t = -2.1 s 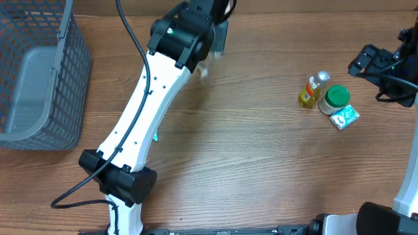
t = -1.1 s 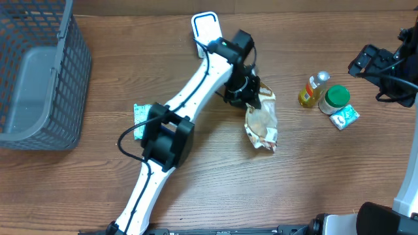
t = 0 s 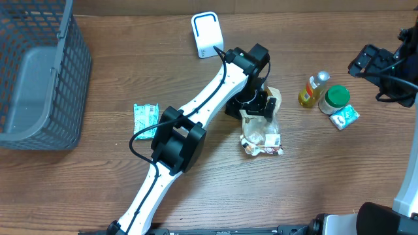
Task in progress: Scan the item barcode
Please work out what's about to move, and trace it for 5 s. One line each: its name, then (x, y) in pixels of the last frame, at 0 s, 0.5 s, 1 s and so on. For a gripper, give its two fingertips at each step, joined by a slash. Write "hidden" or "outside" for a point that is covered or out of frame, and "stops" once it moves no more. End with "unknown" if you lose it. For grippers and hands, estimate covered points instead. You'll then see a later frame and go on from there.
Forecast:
beige and brown snack pouch: (261, 121) (260, 114) (266, 115) (268, 115) (268, 115) (269, 116) (277, 118) stops
robot's left gripper: (241, 118)/(270, 120) (238, 102)/(267, 113) (248, 87)/(268, 109) (231, 93)/(232, 94) (234, 94)/(234, 94) (245, 115)/(245, 115) (259, 126)/(259, 126) (254, 115)/(254, 115) (260, 119)/(260, 119) (240, 96)/(240, 96) (160, 83)/(162, 83)

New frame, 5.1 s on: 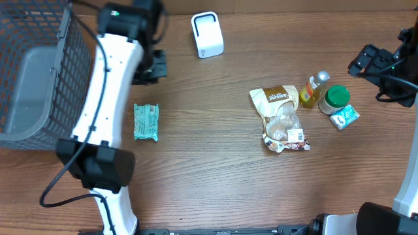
teal wipes packet: (146, 121) (146, 121) (149, 121) (170, 123) (194, 125) (196, 127) (199, 129) stops
robot's left gripper: (147, 85)/(151, 84) (129, 115)/(132, 114) (139, 123)/(142, 122) (162, 120)/(166, 120) (193, 122)/(194, 122) (196, 123)/(199, 123) (196, 127)/(201, 128) (196, 126)/(203, 128) (196, 127)/(203, 129) (197, 128)/(202, 129) (190, 123)/(205, 128)

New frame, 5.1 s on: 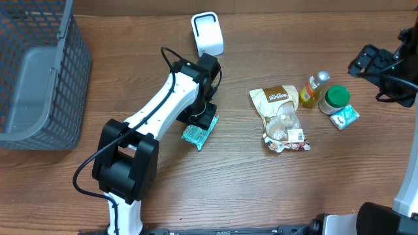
teal wipes packet: (200, 129) (200, 129) (200, 130) (199, 130) (199, 129) (199, 129) (199, 129) (199, 129) (197, 128) (195, 126) (195, 122)
robot's left gripper: (191, 125)/(205, 129) (188, 134)/(202, 138) (187, 135)/(202, 139) (187, 135)/(204, 140) (186, 135)/(204, 141) (195, 115)/(215, 120) (214, 128)/(214, 128) (212, 145)/(213, 145) (204, 142)/(206, 143) (198, 141)/(198, 141) (185, 124)/(185, 124)

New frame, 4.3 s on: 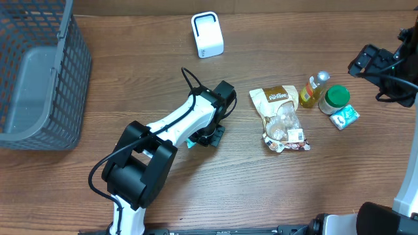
teal wipes packet: (195, 127) (195, 123) (195, 121) (195, 121) (195, 120) stops
robot's left gripper: (201, 143)/(201, 143) (189, 132)/(189, 132) (175, 111)/(184, 112) (175, 103)/(184, 103) (176, 114)/(184, 115) (180, 129)/(184, 129) (177, 113)/(192, 113) (173, 114)/(188, 115) (175, 117)/(188, 118) (175, 121)/(189, 121) (177, 121)/(190, 122)

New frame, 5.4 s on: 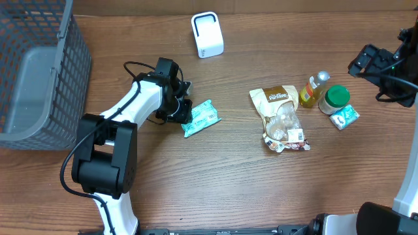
teal wipes packet: (200, 118) (199, 118) (201, 63) (198, 16) (195, 9) (192, 14) (197, 19) (200, 15) (197, 15) (194, 16) (202, 20)
robot's left gripper: (184, 120)/(191, 121) (187, 121)/(188, 121) (184, 62)/(185, 62) (176, 15)/(177, 15) (187, 7)/(188, 7) (189, 14)/(189, 14) (196, 21)/(196, 22) (198, 14)/(199, 14) (185, 10)/(185, 10) (189, 17)/(189, 18) (204, 19)/(204, 19)

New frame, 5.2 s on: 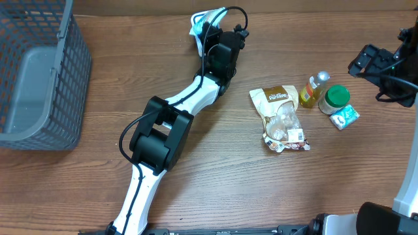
teal wipes packet: (208, 22) (204, 17) (203, 26) (204, 27) (223, 60) (231, 101) (231, 113) (232, 115) stops
robot's left gripper: (205, 28)/(205, 28) (203, 20)/(203, 20) (201, 33)/(201, 33) (202, 34)/(202, 34) (215, 73)/(215, 73) (223, 106)/(223, 106) (212, 114)/(235, 112) (204, 111)/(232, 107) (161, 112)/(198, 109) (150, 129)/(187, 128) (148, 128)/(185, 127)

